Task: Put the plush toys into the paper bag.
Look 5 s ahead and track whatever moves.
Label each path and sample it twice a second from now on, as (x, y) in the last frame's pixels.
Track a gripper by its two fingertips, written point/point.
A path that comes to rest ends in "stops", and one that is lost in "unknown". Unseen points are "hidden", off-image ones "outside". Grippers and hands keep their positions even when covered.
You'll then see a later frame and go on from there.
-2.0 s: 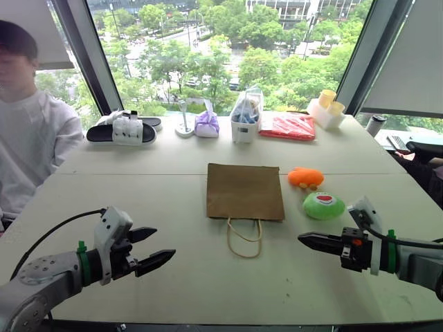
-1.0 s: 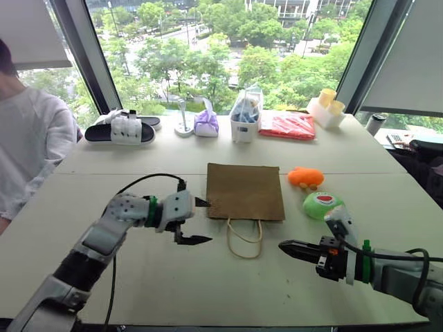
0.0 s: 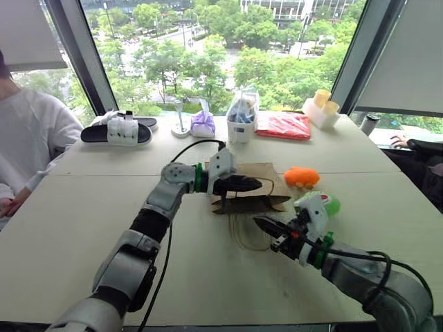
brown paper bag: (246, 190) (242, 193) (234, 204) (232, 196) (232, 196) (230, 197) (228, 196) (229, 196) (228, 194) (233, 192) (234, 192)
green plush toy: (319, 204) (312, 202) (312, 202) (308, 201) (307, 201) (309, 201) (308, 201) (305, 199) (309, 195) (292, 188) (260, 195)
orange plush toy: (301, 177) (294, 175) (294, 175) (291, 174) stops
left gripper: (262, 185)/(262, 183) (268, 181)/(267, 178) (267, 175)/(267, 173) (279, 178)/(278, 176) (282, 176)/(281, 174) (267, 167)/(265, 165) (265, 167)/(264, 165) (262, 165)/(260, 163) (258, 162)/(256, 160) (273, 150)/(271, 148) (280, 147)/(278, 145)
right gripper: (253, 219)/(255, 217) (255, 201)/(258, 199) (228, 202)/(231, 200) (219, 207)/(233, 190) (217, 207)/(232, 190) (239, 203)/(245, 200) (300, 173)/(332, 172) (293, 189)/(313, 177) (299, 195)/(312, 181) (281, 174)/(289, 173) (252, 197)/(258, 185)

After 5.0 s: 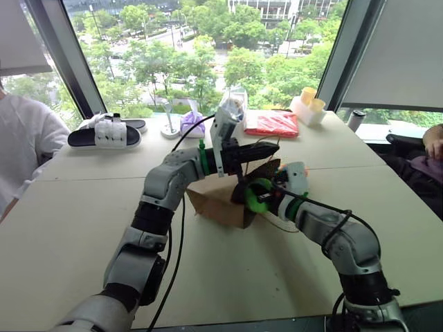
brown paper bag: (234, 192) (229, 194) (227, 191) (220, 183) (219, 187) (224, 192) (231, 193) (228, 193) (230, 192) (232, 192) (234, 192)
green plush toy: (260, 195) (246, 195) (235, 191) (219, 185) (219, 190) (225, 195) (230, 195) (224, 190) (225, 190) (228, 192) (230, 194)
orange plush toy: (291, 174) (291, 174) (291, 174) (287, 173) (288, 169) (305, 129) (296, 164) (290, 188) (285, 190) (270, 187) (255, 185)
left gripper: (280, 147)/(278, 145) (278, 149)/(276, 147) (257, 150)/(255, 148) (234, 140)/(233, 138) (242, 143)/(241, 141) (261, 145)/(260, 144) (270, 148)/(268, 146) (270, 146)/(269, 144) (272, 145)/(270, 143) (276, 142)/(275, 140) (280, 139)/(279, 138)
right gripper: (252, 197)/(258, 185) (240, 192)/(248, 182) (262, 172)/(287, 162) (277, 159)/(299, 156) (279, 165)/(291, 161) (300, 136)/(308, 127) (295, 170)/(301, 161) (290, 194)/(296, 185) (285, 196)/(291, 187) (266, 194)/(273, 184) (248, 192)/(255, 181)

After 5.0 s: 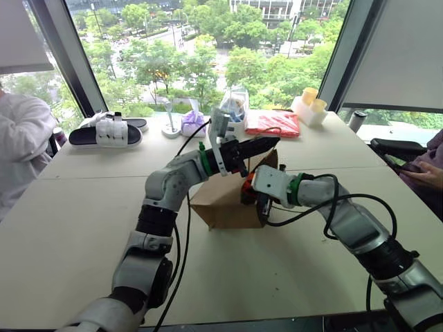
brown paper bag: (234, 192) (235, 192) (236, 194) (237, 194) (236, 190) (252, 205) (250, 211) (251, 211) (256, 210) (260, 210) (263, 209)
green plush toy: (230, 194) (233, 192) (233, 194) (235, 194) (235, 192) (251, 212) (249, 218) (250, 218) (254, 218) (256, 218) (259, 217)
orange plush toy: (255, 185) (253, 190) (252, 192) (253, 192) (252, 183) (262, 187) (249, 194) (250, 194) (253, 195) (258, 193) (262, 192)
left gripper: (280, 139)/(279, 138) (267, 129)/(265, 127) (271, 132)/(269, 131) (273, 133)/(271, 132) (275, 130)/(273, 129) (242, 139)/(240, 138) (245, 154)/(231, 147) (220, 213)/(209, 200) (236, 244)/(221, 222) (243, 236)/(233, 221) (249, 228)/(246, 221)
right gripper: (248, 192)/(255, 181) (267, 191)/(277, 158) (307, 214)/(332, 214) (278, 220)/(281, 219) (290, 185)/(292, 185) (302, 156)/(305, 156) (278, 188)/(291, 185) (276, 239)/(286, 231) (258, 232)/(262, 231) (252, 228)/(255, 226) (246, 223)/(248, 221)

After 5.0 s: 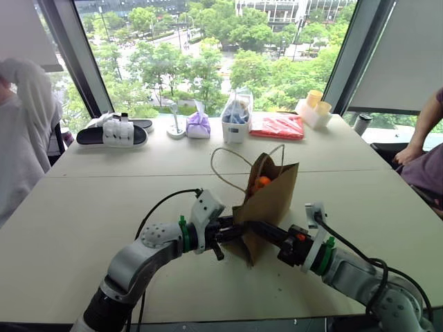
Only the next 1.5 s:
brown paper bag: (263, 209) (277, 209) (270, 198) (269, 197)
green plush toy: (259, 217) (270, 216) (266, 208) (264, 207)
orange plush toy: (262, 192) (282, 197) (276, 190) (276, 190)
left gripper: (249, 228)/(246, 221) (246, 216)/(243, 214) (235, 194)/(233, 191) (233, 212)/(229, 185)
right gripper: (246, 223)/(248, 221) (262, 230)/(265, 228) (275, 229)/(277, 227) (281, 223)/(284, 221)

